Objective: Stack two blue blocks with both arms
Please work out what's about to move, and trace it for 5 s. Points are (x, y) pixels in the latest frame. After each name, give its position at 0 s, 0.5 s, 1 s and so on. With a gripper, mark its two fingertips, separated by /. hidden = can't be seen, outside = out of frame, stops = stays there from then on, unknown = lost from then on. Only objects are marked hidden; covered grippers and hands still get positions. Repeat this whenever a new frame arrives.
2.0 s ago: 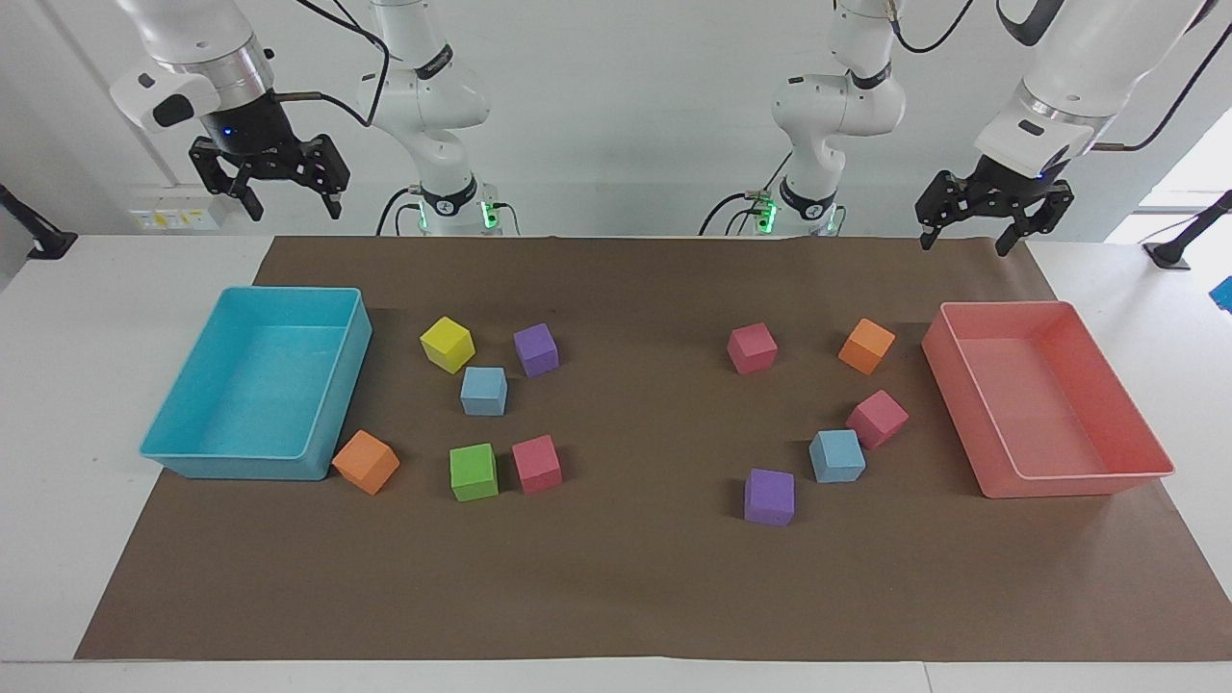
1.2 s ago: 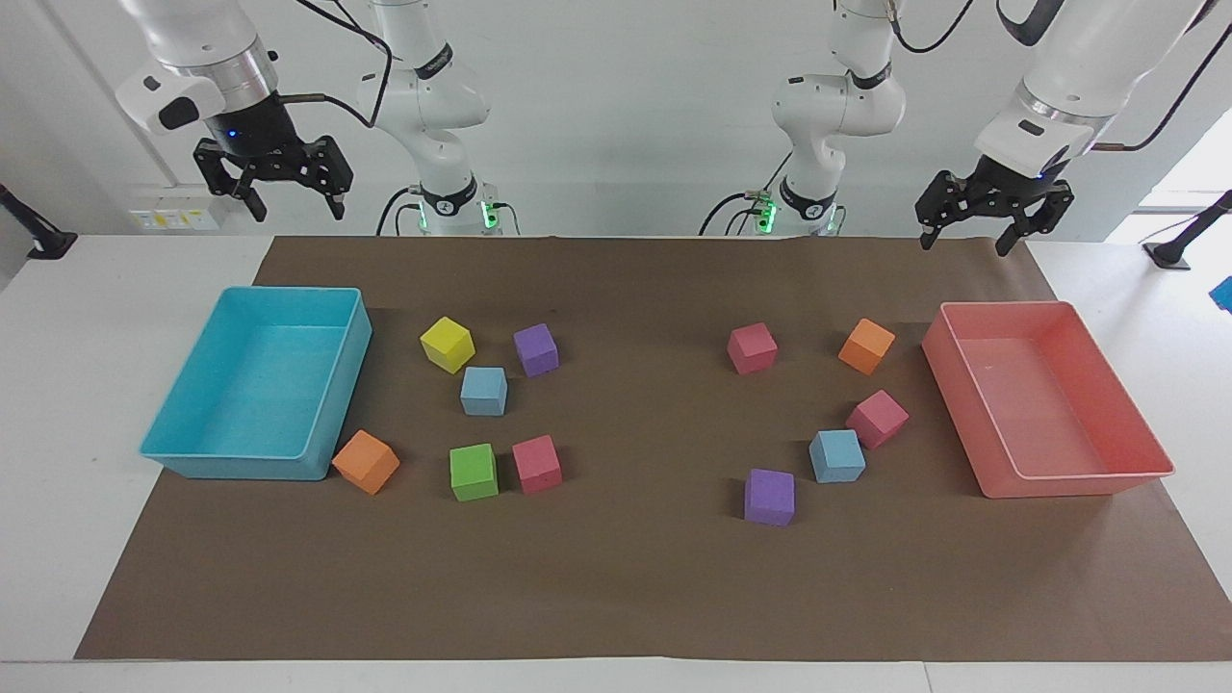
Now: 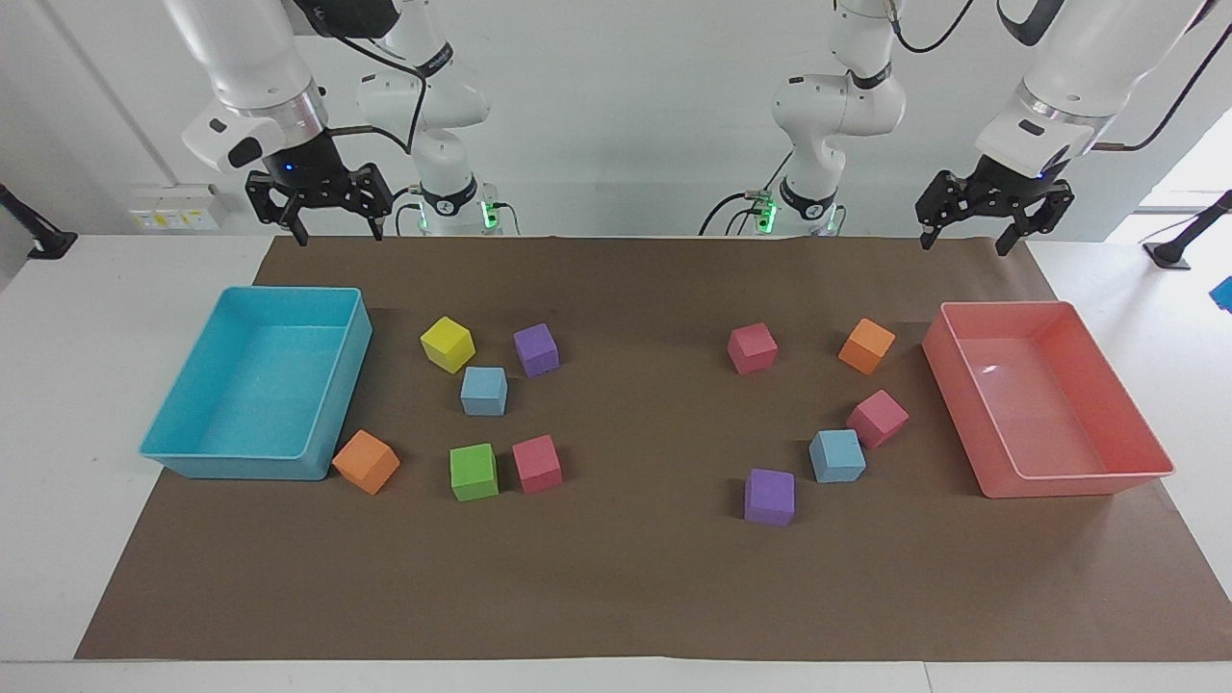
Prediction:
light blue block: (483, 391) (483, 391) (483, 391) (483, 391) (483, 391) (483, 391) (479, 393) (477, 396) (497, 381) (610, 386) (648, 389)
robot's left gripper: (931, 244)/(1001, 249) (930, 244)/(1000, 249) (934, 242)/(1005, 247) (941, 242)/(1012, 247) (958, 243)/(1028, 246) (953, 243)/(1024, 246) stops
robot's right gripper: (306, 240)/(376, 236) (359, 297)/(423, 292) (417, 356)/(476, 353) (449, 382)/(502, 382) (453, 395)/(505, 394) (455, 398)/(506, 398) (465, 400)/(499, 400) (463, 404)/(497, 403) (481, 388)/(519, 384) (596, 392)/(632, 392) (630, 396)/(664, 397)

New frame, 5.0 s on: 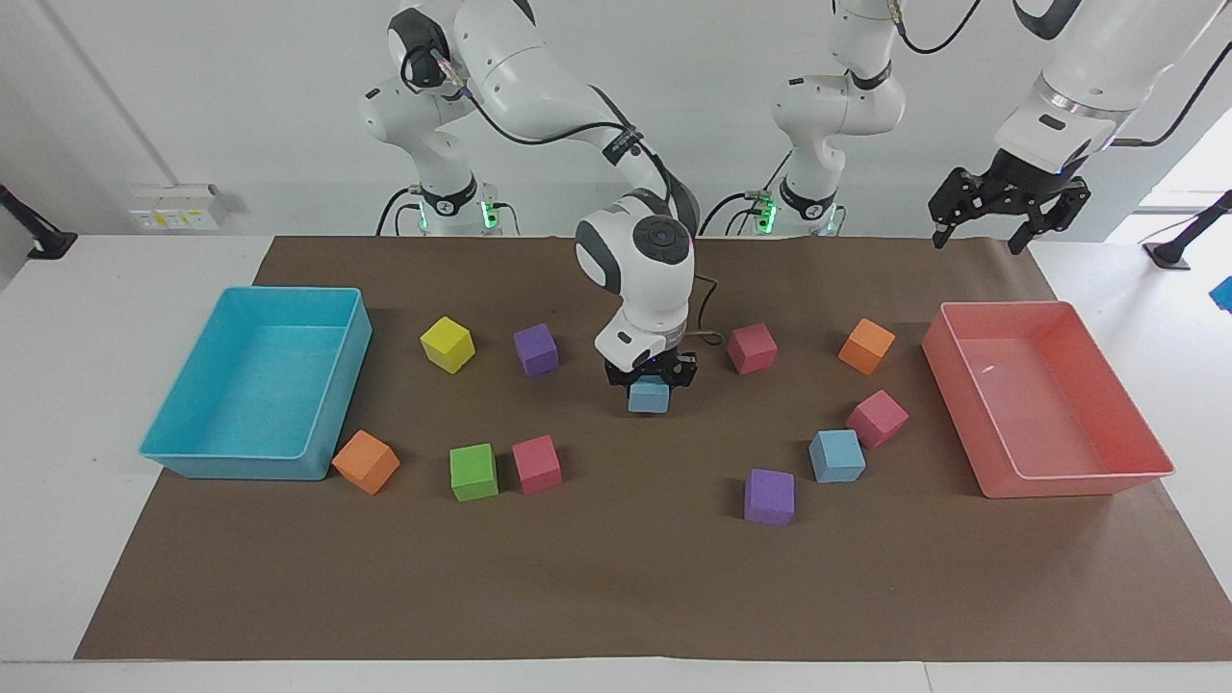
robot's left gripper: (944, 242)/(1015, 247) (949, 250)/(1021, 255) (948, 256)/(1020, 261) (939, 296)/(1011, 301) (903, 357)/(974, 364) (855, 421)/(923, 424) (831, 454)/(892, 454) (820, 461)/(877, 460) (812, 462)/(866, 460) (812, 462)/(866, 460) (820, 465)/(855, 463)
robot's right gripper: (630, 396)/(665, 397) (622, 406)/(655, 408) (618, 409)/(651, 410) (616, 410)/(651, 409) (607, 406)/(659, 402) (585, 405)/(641, 402) (570, 411)/(623, 401) (557, 409)/(604, 388) (569, 398)/(586, 389) (587, 390)/(588, 389) (590, 402)/(590, 402)

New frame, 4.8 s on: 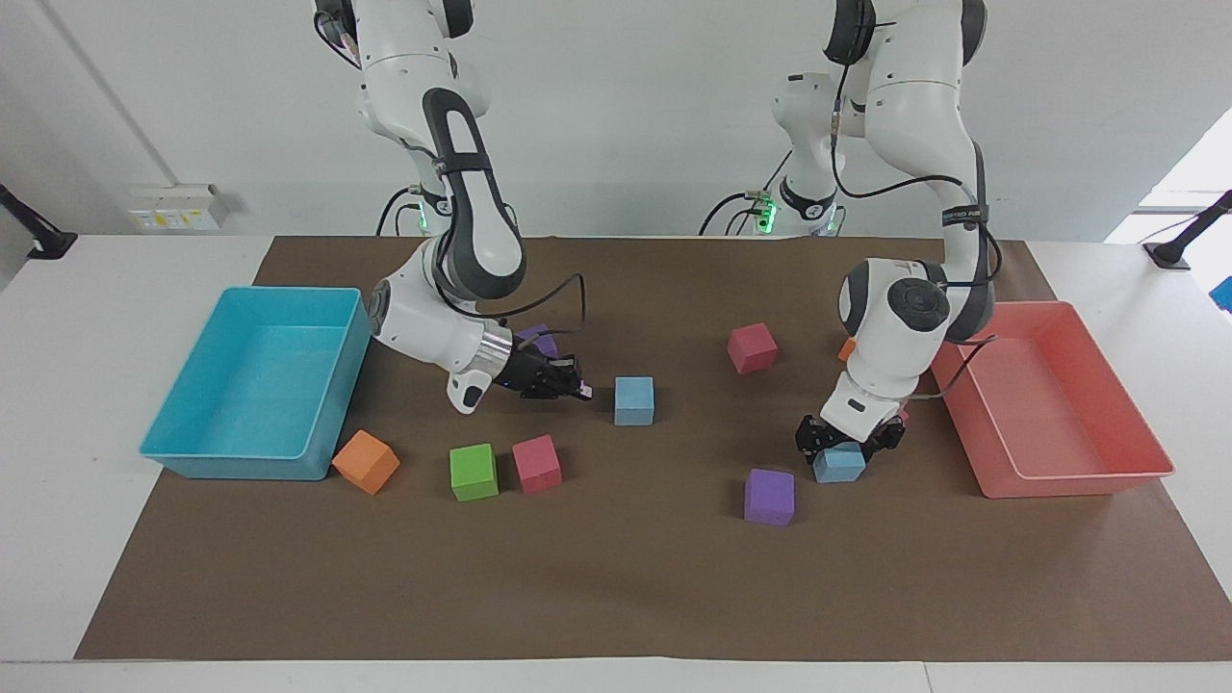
light blue block: (835, 454) (836, 454) (838, 453) (811, 427) (738, 402) (675, 382) (641, 373) stops
robot's left gripper: (813, 463)/(864, 461) (821, 465)/(854, 464) (829, 462)/(862, 460) (796, 432)/(830, 432) (715, 409)/(749, 409) (655, 384)/(688, 385) (623, 378)/(656, 380) (622, 384)/(654, 386) stops

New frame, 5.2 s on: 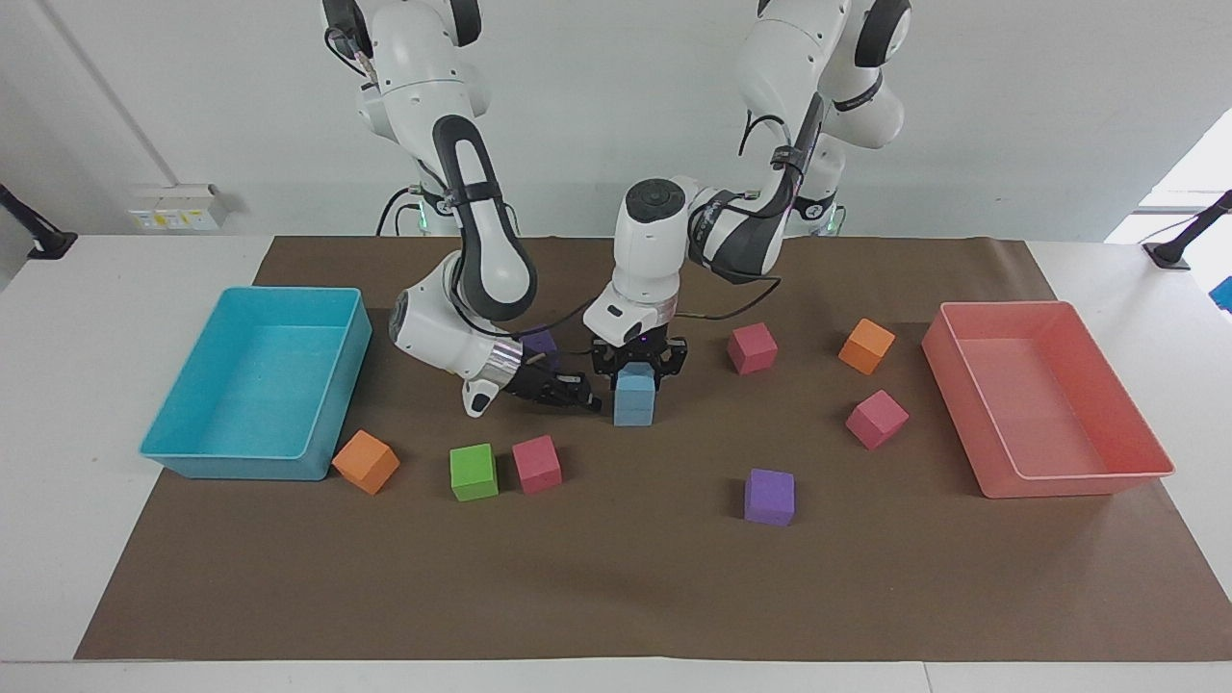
robot's left gripper: (615, 389)/(654, 389) (609, 387)/(663, 387) (663, 362)/(722, 362) (785, 341)/(846, 344) (874, 302)/(942, 309) (943, 257)/(1016, 264) (956, 259)/(1029, 265) (949, 249)/(1020, 255) stops
robot's right gripper: (598, 409)/(598, 409) (598, 409)/(598, 409) (595, 409)/(595, 409) (538, 415)/(556, 407) (418, 390)/(469, 369) (351, 352)/(412, 336) (304, 304)/(368, 299) (259, 267)/(321, 267) (235, 236)/(304, 237) (257, 235)/(328, 236) (259, 232)/(330, 233)

